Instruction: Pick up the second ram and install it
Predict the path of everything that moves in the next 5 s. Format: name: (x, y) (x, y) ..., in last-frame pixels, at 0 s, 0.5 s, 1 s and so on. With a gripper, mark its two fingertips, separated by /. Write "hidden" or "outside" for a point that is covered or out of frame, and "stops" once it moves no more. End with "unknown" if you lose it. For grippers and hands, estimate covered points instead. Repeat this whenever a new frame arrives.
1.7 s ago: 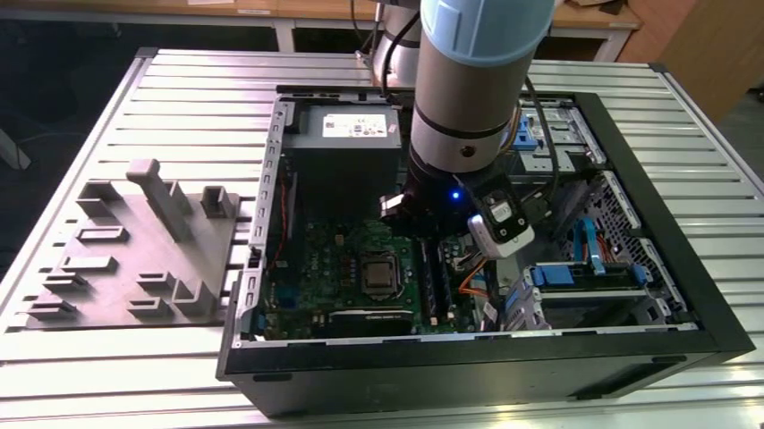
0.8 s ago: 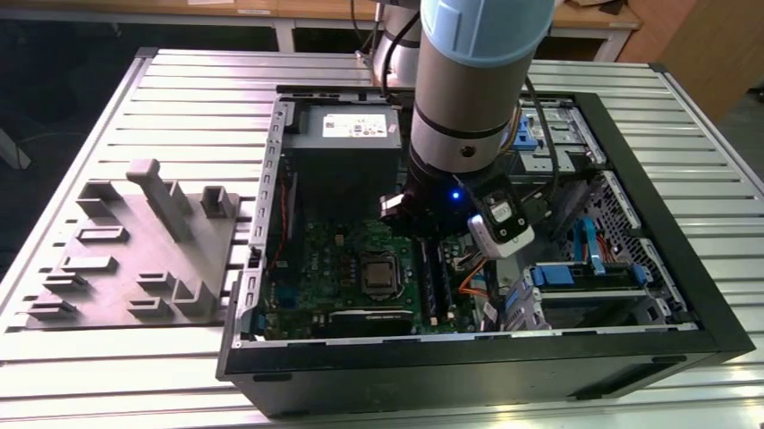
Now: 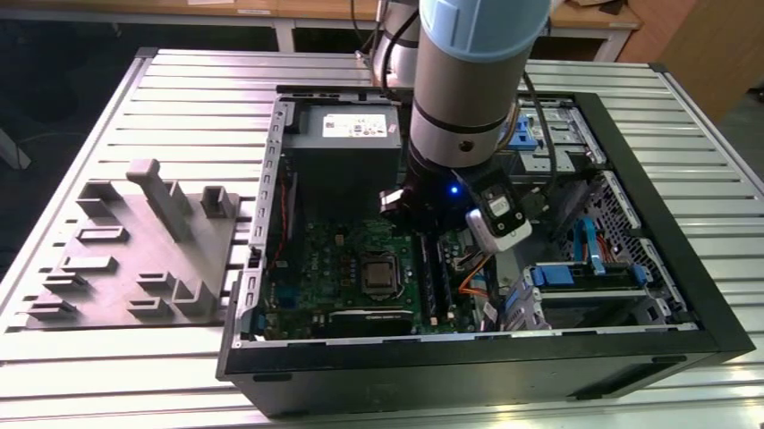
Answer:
gripper: (433, 249)/(433, 249) (432, 243)/(432, 243) (431, 237)/(431, 237) (431, 235)/(430, 235) (430, 235)/(430, 235) stops

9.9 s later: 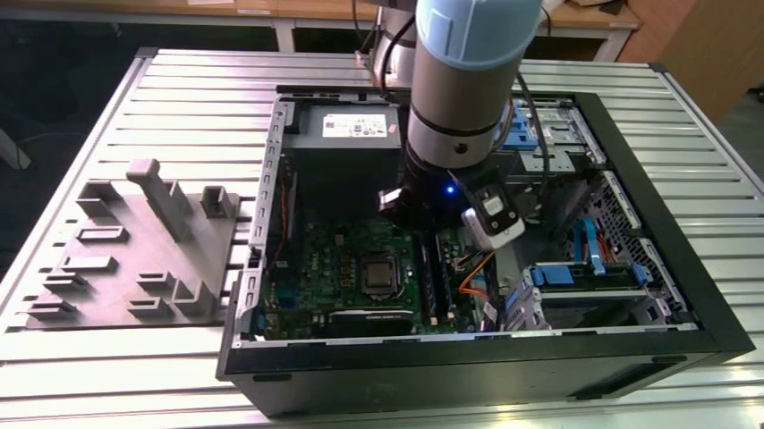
gripper: (430, 244)/(430, 244) (432, 252)/(432, 252) (433, 261)/(433, 261) (434, 268)/(434, 268) (436, 276)/(435, 276) (436, 280)/(436, 280) stops

